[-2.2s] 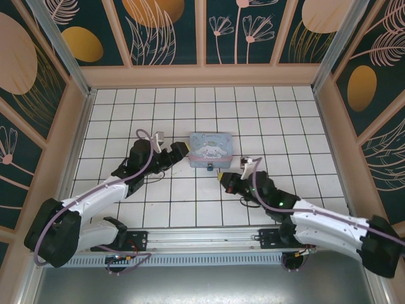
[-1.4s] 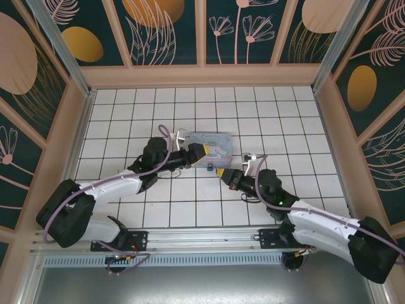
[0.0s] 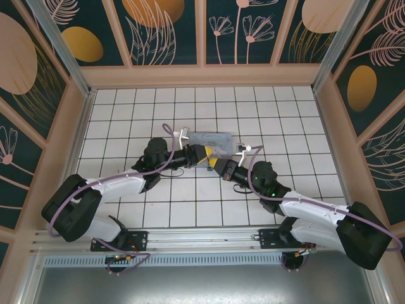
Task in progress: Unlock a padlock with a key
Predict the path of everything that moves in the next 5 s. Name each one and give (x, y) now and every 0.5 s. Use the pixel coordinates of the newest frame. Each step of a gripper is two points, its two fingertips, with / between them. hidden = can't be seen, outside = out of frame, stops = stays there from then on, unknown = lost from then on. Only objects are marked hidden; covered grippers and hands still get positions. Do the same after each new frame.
small silver keys on a ring: (209, 156) (210, 156) (207, 157) (200, 151) (196, 148) (195, 147) (194, 146) (194, 147) (196, 151) hidden hidden
robot's left gripper: (212, 151)/(213, 149) (212, 151)/(212, 150) (210, 148)/(210, 148) (199, 139)/(199, 139) (195, 140)/(196, 140) (194, 138)/(194, 137) (193, 138)/(193, 138) (193, 138)/(193, 138) (194, 143)/(194, 142) (183, 151)/(191, 141) (185, 166)/(200, 164)
robot's right gripper: (211, 160)/(211, 160) (210, 159)/(210, 159) (218, 157)/(223, 157) (228, 152)/(231, 154) (209, 142)/(212, 143) (196, 146)/(198, 147) (194, 146)/(195, 147) (194, 147)/(194, 147) (198, 150)/(199, 150) (213, 149)/(213, 149) (229, 142)/(229, 142)

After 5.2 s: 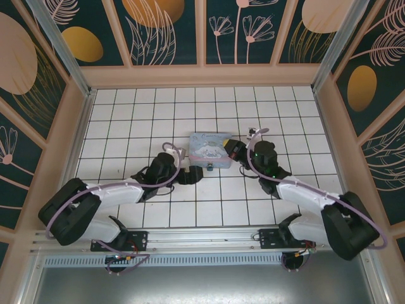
light blue cartoon tin box: (211, 150) (211, 150) (212, 149) (215, 146) (218, 143) (220, 141) (222, 140) (222, 139) (220, 138) (222, 136) (223, 134)
small blue padlock: (210, 167) (210, 167) (211, 165) (213, 162) (216, 159) (219, 158) (221, 157) (221, 156) (220, 154) (219, 153) (219, 151)
robot's left gripper: (188, 168)/(203, 168) (201, 170)/(214, 173) (206, 166)/(218, 168) (210, 161)/(222, 165) (215, 158)/(227, 163) (222, 158)/(233, 163) (223, 158)/(235, 162) (220, 157)/(232, 161) (215, 155)/(229, 160) (216, 152)/(229, 157) (220, 149)/(234, 154)
robot's right gripper: (225, 141)/(225, 141) (223, 140)/(223, 140) (224, 142)/(224, 142) (222, 144)/(222, 144) (222, 144)/(222, 144) (224, 144)/(224, 144) (231, 133)/(231, 133) stops

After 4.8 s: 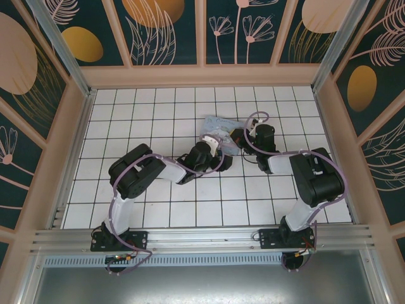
light blue cartoon tin box: (223, 135) (224, 134) (224, 134) (224, 134) (224, 133) (223, 133) (222, 133) (222, 133) (219, 136) (216, 140) (214, 145)
small blue padlock: (219, 151) (219, 149) (218, 149) (218, 148) (217, 146) (216, 144) (216, 144) (215, 144) (211, 147) (207, 151) (206, 154)
robot's left gripper: (219, 150)/(232, 155) (220, 147)/(234, 152) (220, 148)/(232, 151) (222, 150)/(232, 152) (222, 150)/(232, 150) (221, 148)/(230, 146) (219, 148)/(227, 146) (219, 147)/(224, 145) (219, 147)/(220, 146) (207, 154)/(208, 154) (207, 160)/(208, 159)
robot's right gripper: (231, 132)/(231, 132) (230, 132)/(230, 132) (230, 132)/(230, 132) (229, 132)/(230, 132) (229, 131)/(229, 131) (227, 131)/(228, 131) (227, 131)/(227, 131) (227, 131)/(227, 131) (226, 130)/(227, 130) (215, 135)/(215, 135) (219, 179)/(219, 179)

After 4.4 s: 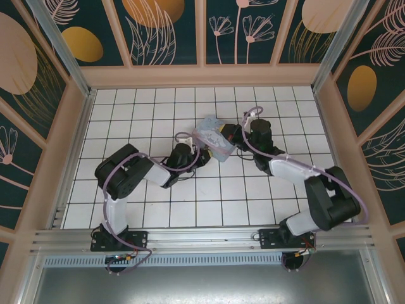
light blue cartoon tin box: (216, 139) (215, 144) (213, 149) (207, 148) stops
robot's left gripper: (210, 151)/(211, 151) (206, 159)/(207, 158) (207, 161)/(208, 161) (208, 161)/(208, 160) (210, 157)/(210, 156) (209, 157)/(210, 156) (209, 157)/(210, 156) (209, 156)/(210, 155) (209, 153)/(209, 152) stops
robot's right gripper: (221, 127)/(221, 127) (217, 175)/(217, 175) (224, 171)/(224, 171) (226, 162)/(226, 162) (221, 173)/(221, 173) (219, 165)/(219, 165) (215, 163)/(215, 163) (214, 161)/(214, 161) (213, 158)/(213, 158) stops

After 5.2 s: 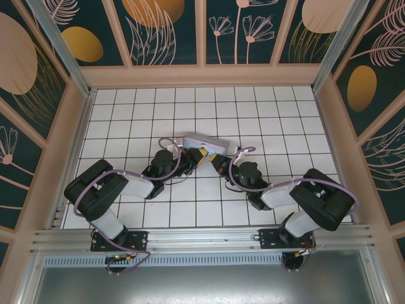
light blue cartoon tin box: (206, 146) (202, 143) (200, 141) (197, 139) (195, 138) (193, 138) (191, 137) (190, 137) (189, 137) (188, 138) (188, 143)
small blue padlock: (203, 149) (201, 148) (198, 148) (195, 147) (194, 147) (192, 146) (190, 145) (190, 145) (188, 146) (187, 149) (187, 153)
robot's left gripper: (207, 152)/(207, 151) (204, 152)/(204, 151) (202, 151)/(202, 150) (200, 151)/(200, 150) (198, 151)/(198, 150) (197, 150)/(197, 149) (194, 148)/(194, 147) (195, 148)/(195, 147) (194, 149)/(194, 148) (191, 152)/(192, 151) (191, 157)/(191, 155)
robot's right gripper: (211, 155)/(211, 156) (208, 155)/(209, 155) (206, 154)/(206, 154) (204, 153)/(204, 153) (202, 153)/(202, 153) (201, 151)/(201, 151) (198, 148)/(198, 148) (197, 148)/(198, 148) (197, 149)/(197, 149) (195, 152)/(195, 152) (194, 157)/(194, 157)

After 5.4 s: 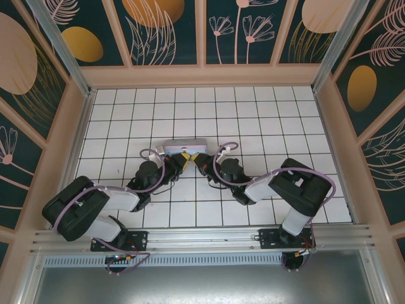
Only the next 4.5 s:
light blue cartoon tin box: (185, 148) (184, 145) (196, 148) (198, 151) (199, 151) (201, 152) (202, 152) (201, 151) (199, 150) (199, 146)
small blue padlock: (185, 153) (185, 153) (194, 158) (196, 163) (196, 164) (197, 165) (198, 164) (197, 163) (195, 162) (195, 158)
small silver keys on a ring: (190, 159) (191, 159) (198, 164) (201, 170) hidden (203, 170) hidden hidden hidden hidden
robot's left gripper: (190, 156)/(190, 155) (189, 157)/(189, 155) (198, 161)/(198, 160) (199, 165)/(199, 164) (198, 166)/(199, 166) (199, 167)/(200, 166) (200, 166)/(201, 165) (200, 166)/(201, 165) (199, 164)/(200, 163) (199, 160)/(200, 159)
robot's right gripper: (192, 156)/(192, 156) (191, 156)/(192, 157) (196, 160)/(202, 165) (204, 163)/(213, 163) (195, 172)/(204, 168) (205, 176)/(213, 172) (203, 180)/(211, 175) (204, 173)/(211, 169) (203, 170)/(209, 167) (202, 166)/(202, 166)

